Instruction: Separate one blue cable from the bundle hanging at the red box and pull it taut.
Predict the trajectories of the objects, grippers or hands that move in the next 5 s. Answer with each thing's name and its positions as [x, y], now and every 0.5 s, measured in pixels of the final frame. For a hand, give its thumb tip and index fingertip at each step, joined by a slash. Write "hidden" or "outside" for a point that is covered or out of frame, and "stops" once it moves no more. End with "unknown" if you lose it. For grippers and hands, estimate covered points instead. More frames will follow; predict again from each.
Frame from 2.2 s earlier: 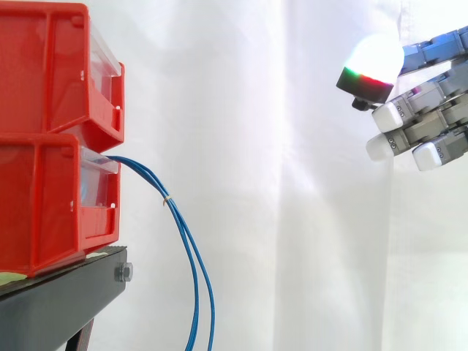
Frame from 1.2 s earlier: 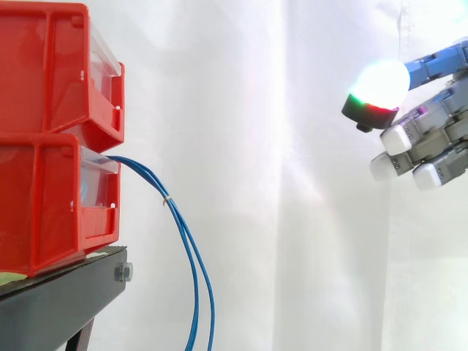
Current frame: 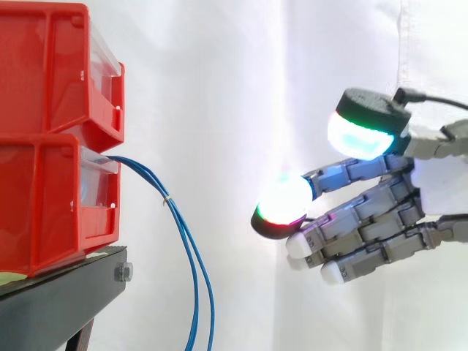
blue cable with yellow tie: [184, 235] [184, 235] [184, 235] [184, 235] [184, 235] [183, 234] [184, 230] [185, 226] [198, 220] [212, 210] [234, 197]
blue cable: [188, 233] [188, 233] [188, 233] [188, 233] [188, 233] [189, 230] [190, 225] [191, 222] [200, 216] [213, 206] [236, 195]
blue cable: [183, 234] [183, 234] [183, 234] [183, 234] [183, 234] [184, 232] [187, 227] [189, 222] [199, 217] [212, 207] [237, 197]
five-fingered robot hand: [351, 140]/[279, 203] [325, 174]/[256, 223] [294, 201]/[226, 244] [259, 218]/[188, 265] [238, 227]/[165, 278] [240, 212]/[163, 269] [238, 180]/[156, 248] [230, 154]/[150, 231] [223, 151]/[157, 218] [217, 157]/[166, 204] [229, 146]/[185, 192]

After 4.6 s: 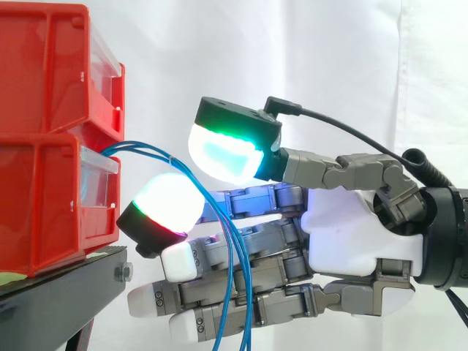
blue cable with yellow tie: [215, 208] [239, 194] [260, 179] [269, 166] [274, 169] [275, 163] [275, 151] [285, 150] [289, 149] [286, 146] [291, 147]
blue cable: [216, 204] [241, 192] [263, 180] [273, 168] [279, 172] [285, 168] [291, 158] [295, 154] [295, 152] [294, 148] [297, 148]
blue cable: [215, 205] [242, 195] [266, 183] [277, 172] [281, 175] [287, 170] [293, 160] [296, 157] [294, 153] [290, 147] [292, 146]
five-fingered robot hand: [216, 158]/[168, 201] [233, 143]/[189, 189] [247, 132]/[207, 177] [255, 133]/[217, 164] [264, 127]/[227, 171] [271, 126]/[234, 167] [277, 127]/[239, 156] [277, 110]/[242, 154] [272, 116]/[245, 152] [272, 117]/[247, 150] [287, 135]/[249, 149]

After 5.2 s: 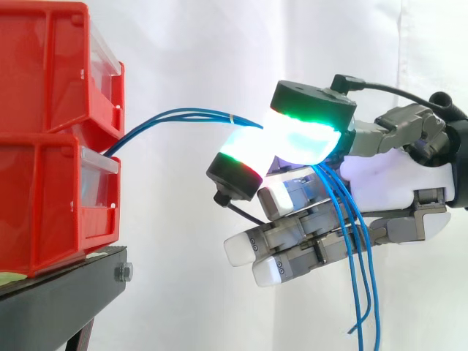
blue cable with yellow tie: [294, 147] [293, 141] [293, 134] [289, 131] [289, 134] [288, 138] [287, 141] [286, 143] [283, 145] [278, 147] [265, 159]
blue cable: [299, 148] [302, 144] [303, 138] [305, 137] [303, 140] [300, 143] [298, 145] stops
blue cable: [292, 146] [287, 137] [283, 128] [279, 124] [280, 128] [280, 132] [279, 134] [275, 134] [277, 134] [284, 137] [287, 141]
five-fingered robot hand: [294, 143]/[249, 148] [282, 108]/[250, 143] [269, 104]/[249, 136] [270, 103]/[250, 134] [270, 106]/[250, 138] [270, 110]/[250, 141] [272, 114]/[250, 144] [277, 118]/[251, 146] [290, 130]/[251, 146] [296, 134]/[250, 146] [272, 111]/[248, 147]

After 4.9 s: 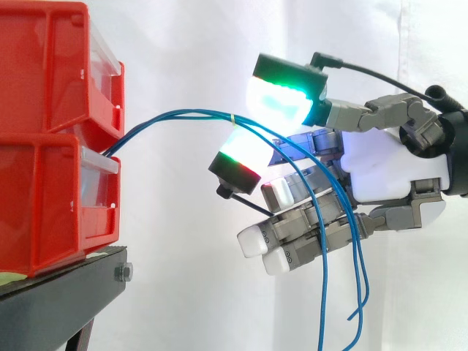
blue cable with yellow tie: [276, 148] [222, 200] [181, 233] [179, 234] [177, 235] [176, 235] stops
blue cable: [296, 146] [296, 146] [295, 148] [294, 150] [289, 161] [291, 162] [295, 162] [301, 156] [308, 149] [309, 151] [311, 153]
blue cable: [287, 141] [287, 142] [289, 144] [291, 145] [297, 153] [300, 156] [302, 156] [305, 148] [309, 140] [307, 144] [305, 148]
five-fingered robot hand: [272, 110]/[248, 147] [274, 115]/[248, 147] [275, 119]/[248, 149] [278, 122]/[249, 150] [296, 142]/[253, 157] [285, 128]/[254, 159] [283, 130]/[257, 159] [282, 110]/[258, 151] [284, 108]/[264, 147] [286, 114]/[267, 151] [288, 121]/[269, 154]

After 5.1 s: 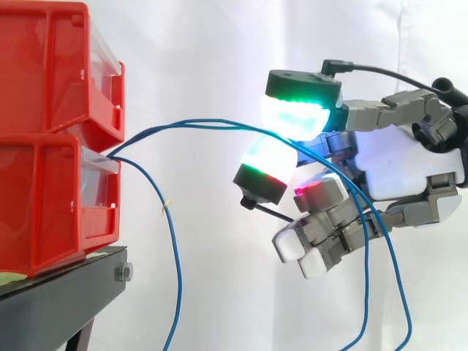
blue cable: [313, 155] [306, 159] [309, 154] [310, 153] [315, 129] [285, 150] [246, 184] [239, 192] [233, 196] [229, 200] [227, 204]
blue cable: [305, 149] [304, 153] [306, 149] [302, 145] [305, 124] [307, 132] [309, 149] [303, 150] [293, 156] [290, 165] [290, 174]
five-fingered robot hand: [289, 123]/[271, 157] [292, 129]/[274, 164] [294, 125]/[275, 160] [296, 124]/[277, 158] [318, 108]/[300, 143] [334, 120]/[312, 152] [347, 140]/[320, 167] [338, 121]/[315, 169] [313, 118]/[293, 176] [307, 128]/[285, 186] [306, 139]/[285, 197]

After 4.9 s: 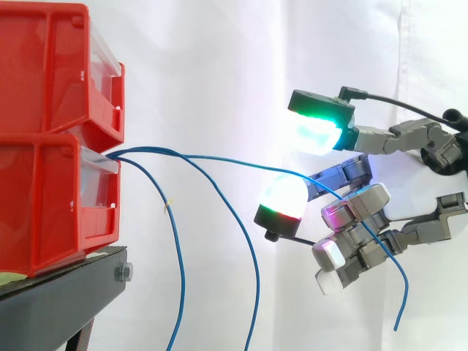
blue cable: [290, 173] [288, 181] [283, 181] [280, 166] [279, 157] [274, 155] [274, 155] [280, 159] [280, 161] [279, 161] [283, 167]
five-fingered robot hand: [306, 136]/[284, 194] [304, 153]/[285, 209] [303, 162]/[287, 209] [298, 147]/[284, 189] [297, 145]/[283, 177] [300, 145]/[284, 174] [301, 145]/[284, 174] [302, 149]/[285, 179] [298, 144]/[287, 182] [296, 150]/[289, 182] [301, 158]/[296, 192]

